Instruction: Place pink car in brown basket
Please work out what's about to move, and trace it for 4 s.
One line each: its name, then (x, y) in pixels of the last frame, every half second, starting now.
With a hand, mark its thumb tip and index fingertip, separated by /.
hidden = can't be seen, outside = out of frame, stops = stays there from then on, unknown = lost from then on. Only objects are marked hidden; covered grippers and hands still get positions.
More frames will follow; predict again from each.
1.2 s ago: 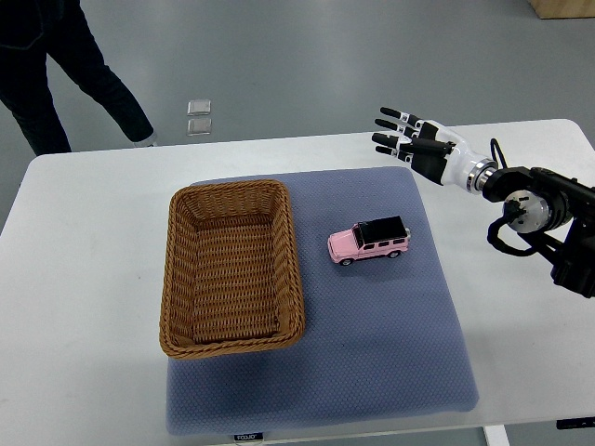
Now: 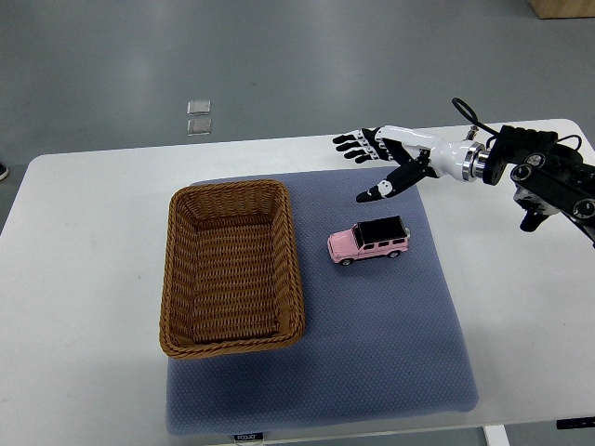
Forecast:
pink toy car with black roof: (369, 241) (369, 241) (369, 241) (369, 241) (367, 214) (334, 214) (280, 233) (236, 250) (233, 255)
white and black robot hand: (357, 199)/(345, 156) (366, 217)/(344, 177) (376, 236)/(344, 198) (385, 255)/(343, 219) (385, 228)/(348, 195) (351, 223)/(312, 187) (294, 233)/(248, 190) (254, 231)/(211, 187) (285, 174)/(283, 154)

